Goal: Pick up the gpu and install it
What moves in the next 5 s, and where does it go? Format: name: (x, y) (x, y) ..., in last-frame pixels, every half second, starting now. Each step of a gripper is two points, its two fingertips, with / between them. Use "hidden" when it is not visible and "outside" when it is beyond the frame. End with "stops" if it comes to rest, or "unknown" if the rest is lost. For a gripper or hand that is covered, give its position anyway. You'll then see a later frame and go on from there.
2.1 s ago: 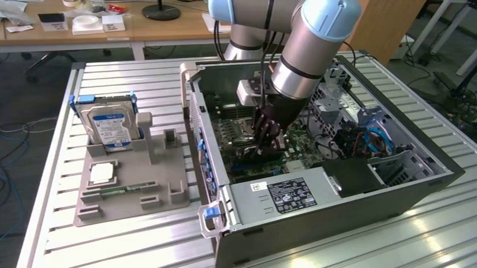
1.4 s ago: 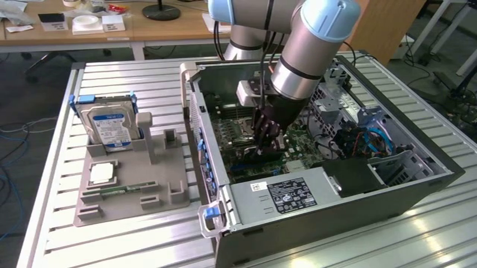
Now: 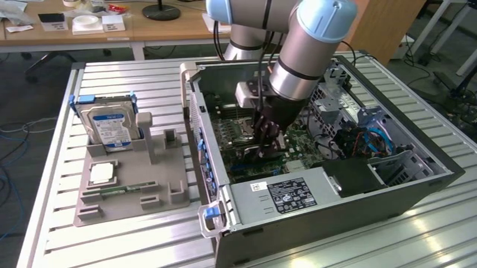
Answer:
gripper: (254, 150)/(258, 161) (256, 150)/(261, 160) (258, 149)/(263, 160) (260, 148)/(265, 159) (262, 147)/(266, 157) (263, 145)/(268, 156) (263, 145)/(268, 156) (264, 143)/(269, 153) (265, 139)/(270, 150) (264, 139)/(269, 150) (261, 140)/(266, 151)

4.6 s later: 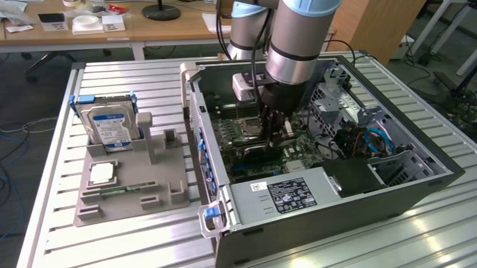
gripper: (264, 140)/(269, 150) (260, 140)/(265, 151) (257, 140)/(262, 151) (256, 140)/(261, 151) (256, 140)/(261, 150) (257, 137)/(262, 147) (257, 136)/(262, 146) (257, 136)/(262, 146) (257, 136)/(262, 146) (258, 139)/(261, 144) (259, 141)/(259, 141)

